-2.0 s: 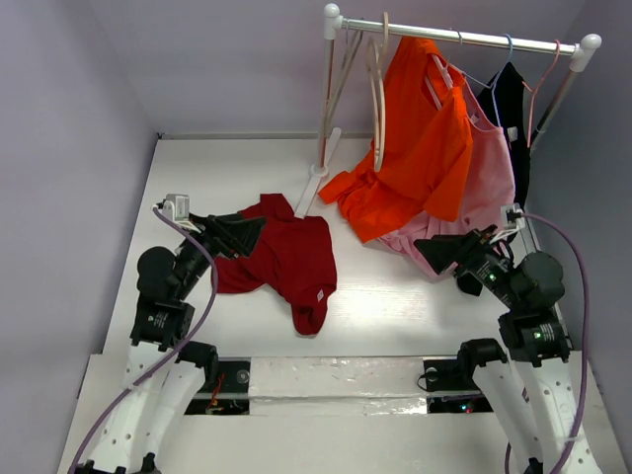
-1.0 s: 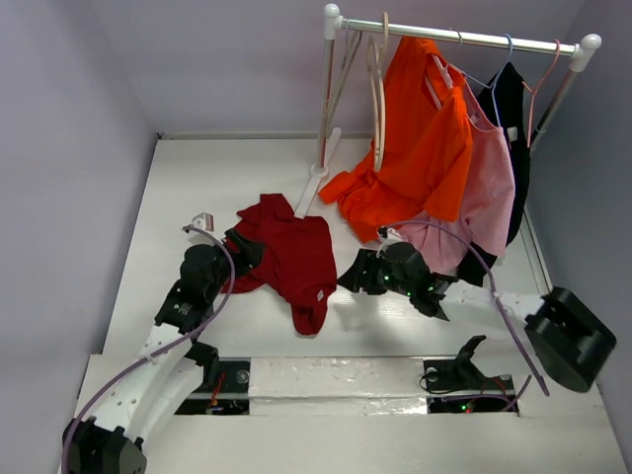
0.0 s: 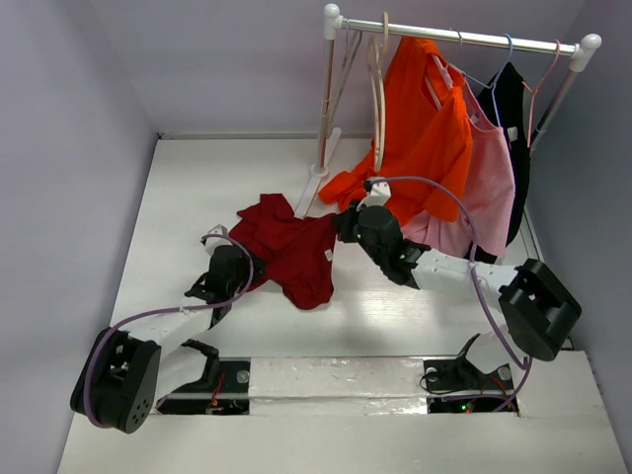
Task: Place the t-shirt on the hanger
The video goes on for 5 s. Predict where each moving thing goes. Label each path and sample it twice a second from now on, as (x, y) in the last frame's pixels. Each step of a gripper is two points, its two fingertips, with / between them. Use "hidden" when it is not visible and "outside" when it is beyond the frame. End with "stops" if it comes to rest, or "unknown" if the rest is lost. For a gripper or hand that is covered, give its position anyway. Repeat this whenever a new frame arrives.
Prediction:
robot's left gripper: (251, 267)/(261, 262) (239, 261)/(256, 251) (283, 245)/(293, 244) (308, 234)/(320, 238) (314, 235)/(321, 239) (309, 233)/(320, 238) (312, 234)/(313, 235) (304, 233)/(316, 238) (311, 241)/(312, 242) (312, 229)/(313, 229) (311, 229)/(313, 229)
robot's right gripper: (335, 217)/(335, 217) (332, 238)/(346, 236) (338, 282)/(345, 281) (342, 287)/(349, 287) (343, 288)/(350, 288) (343, 287)/(351, 286) (343, 286)/(351, 285) (343, 286)/(352, 285) (343, 288)/(351, 288) (334, 261)/(349, 260) (314, 253)/(330, 250)

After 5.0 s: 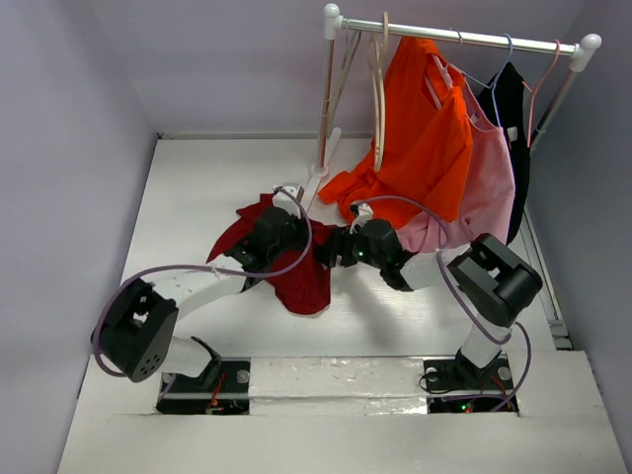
dark red t-shirt: (275, 253) (273, 247) (276, 266) (278, 266) stops
cream plastic hanger: (378, 95) (376, 93) (370, 91) (365, 93) (370, 93) (373, 94) stops
robot's left gripper: (311, 228)/(312, 229) (257, 205)/(259, 204) (289, 241)/(290, 241) (316, 243)/(317, 243) (319, 227)/(320, 227) (316, 240)/(334, 245) (314, 238)/(335, 247) (316, 230)/(334, 239) (320, 230)/(321, 230) (317, 238)/(318, 239) (322, 239)/(323, 239)
robot's right gripper: (314, 253)/(330, 250) (285, 215)/(285, 215) (340, 263)/(340, 263) (356, 254)/(356, 254) (359, 255)/(359, 255) (360, 249)/(360, 249) (361, 247)/(361, 247) (361, 247)/(361, 247) (363, 252)/(363, 252) (360, 262)/(374, 258) (379, 221)/(379, 221)

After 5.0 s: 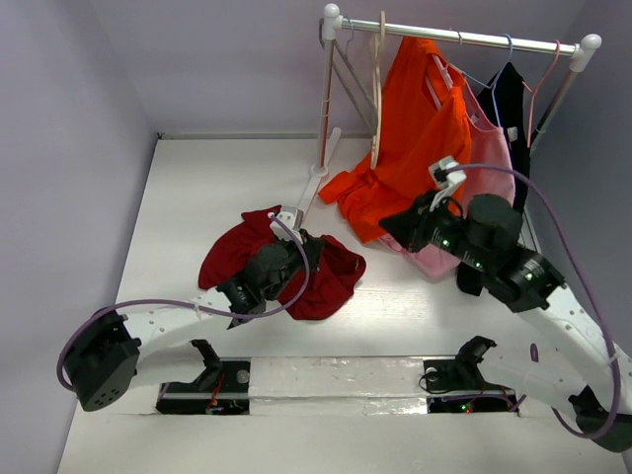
dark red t-shirt: (280, 264) (280, 264) (280, 264) (280, 264) (280, 264) (280, 264) (282, 263) (290, 253) (286, 250) (279, 245) (285, 231)
cream plastic hanger: (377, 94) (374, 95) (377, 94) (381, 93) (384, 89) (397, 96) (391, 200) (406, 247) (394, 271) (382, 258) (381, 240)
robot's left gripper: (322, 239)/(323, 239) (321, 236)/(323, 237) (322, 238)/(323, 239) (323, 238)/(325, 239) (324, 239)/(325, 239) (324, 240)/(326, 240) (329, 228)/(330, 228) (327, 199)/(328, 199) (328, 199)/(329, 199) (330, 200)/(331, 201) (327, 173)/(328, 173)
robot's right gripper: (379, 221)/(379, 221) (375, 106)/(397, 104) (376, 67)/(400, 68) (380, 89)/(387, 90) (386, 85)/(387, 85) (401, 95)/(401, 94) (396, 200)/(397, 199) (420, 252)/(421, 252) (400, 273)/(400, 273) (387, 262)/(387, 261) (386, 251)/(386, 251)

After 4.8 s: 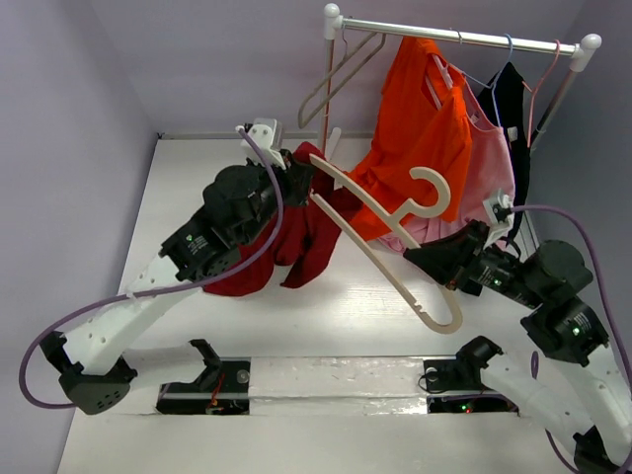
dark red t-shirt: (284, 227) (287, 239) (292, 236) (302, 220) (307, 216) (307, 223) (306, 227) (305, 229) (302, 230) (294, 224) (276, 227)
cream plastic hanger: (385, 237) (374, 245) (352, 229) (353, 205) (361, 205) (359, 215) (357, 218) (352, 221) (341, 223) (323, 218) (297, 219)
robot's left gripper: (313, 167)/(314, 168) (328, 185)/(330, 186) (366, 203)/(367, 204) (351, 206)/(370, 220) (286, 167)/(313, 164) (292, 156)/(314, 154) (320, 160)/(339, 158) (334, 182)/(352, 178) (334, 182)/(348, 174) (328, 188)/(330, 186) (303, 192)/(305, 190)
robot's right gripper: (402, 252)/(402, 251) (386, 261)/(386, 261) (368, 250)/(368, 250) (365, 210)/(366, 210) (380, 213)/(380, 213) (380, 220)/(380, 220) (376, 227)/(376, 226) (370, 225)/(370, 225) (355, 232)/(355, 231) (338, 238)/(339, 237) (339, 248)/(350, 233)

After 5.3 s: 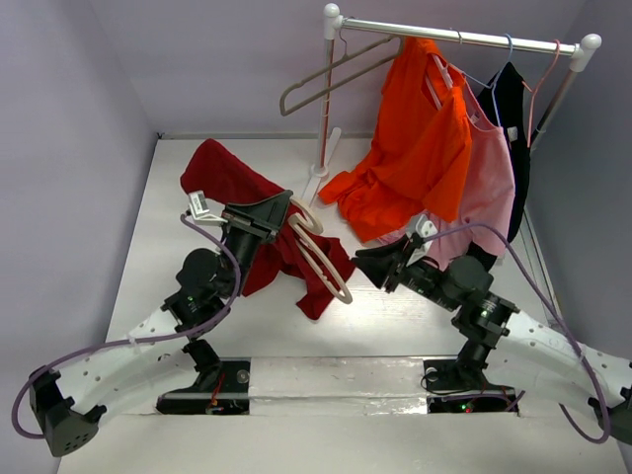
dark red t-shirt: (267, 228) (267, 228) (266, 228) (264, 225) (262, 220) (254, 217) (256, 221) (255, 227) (260, 230) (264, 238) (280, 241)
cream plastic hanger: (283, 219) (281, 223) (281, 223) (279, 215) (275, 203) (262, 201) (262, 212) (259, 217) (263, 219) (267, 226) (286, 227)
robot's left gripper: (287, 192)/(288, 190) (286, 197)/(288, 195) (287, 196)/(289, 194) (284, 191)/(285, 189) (277, 172)/(278, 171) (262, 166)/(265, 164) (272, 183)/(274, 182) (269, 186)/(270, 185) (275, 193)/(276, 191) (279, 202)/(281, 200) (271, 204)/(281, 197)
robot's right gripper: (350, 258)/(353, 253) (330, 271)/(340, 257) (318, 267)/(326, 254) (321, 265)/(321, 265) (333, 282)/(333, 282) (344, 288)/(344, 288) (318, 299)/(323, 293) (323, 302)/(338, 285) (315, 277)/(322, 271) (306, 269)/(312, 262) (318, 263)/(319, 263)

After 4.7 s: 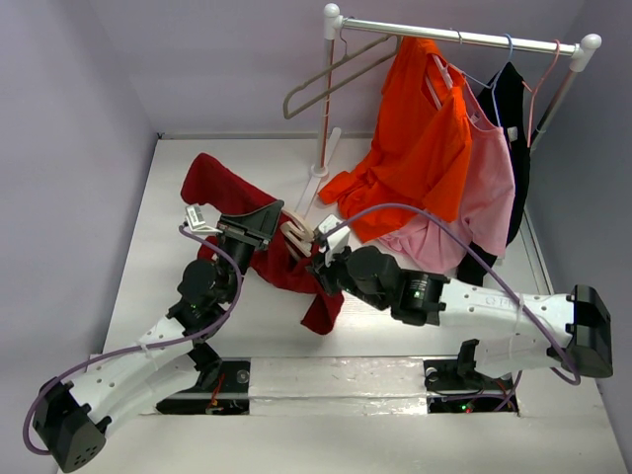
dark red t-shirt: (264, 239) (291, 242) (306, 251) (316, 256) (317, 258) (320, 262) (342, 271) (350, 272) (359, 251) (369, 195) (373, 155)
cream plastic hanger: (267, 227) (298, 227) (323, 235) (338, 239) (345, 242) (358, 248) (378, 246) (379, 238) (400, 208) (408, 150) (405, 102)
robot's left gripper: (279, 201)/(280, 200) (254, 188)/(270, 179) (232, 194)/(252, 185) (251, 192)/(273, 190) (256, 189)/(257, 188) (214, 169)/(215, 168) (216, 168)/(217, 168) (209, 187)/(229, 180) (207, 195)/(238, 195) (211, 214)/(248, 220) (216, 221)/(252, 228)
robot's right gripper: (307, 263)/(308, 261) (331, 265)/(332, 264) (357, 273)/(358, 272) (371, 276)/(372, 275) (375, 278)/(376, 277) (392, 288)/(393, 288) (415, 277)/(416, 276) (408, 264)/(409, 263) (412, 221)/(413, 221) (411, 159)/(413, 159) (405, 109)/(407, 109)

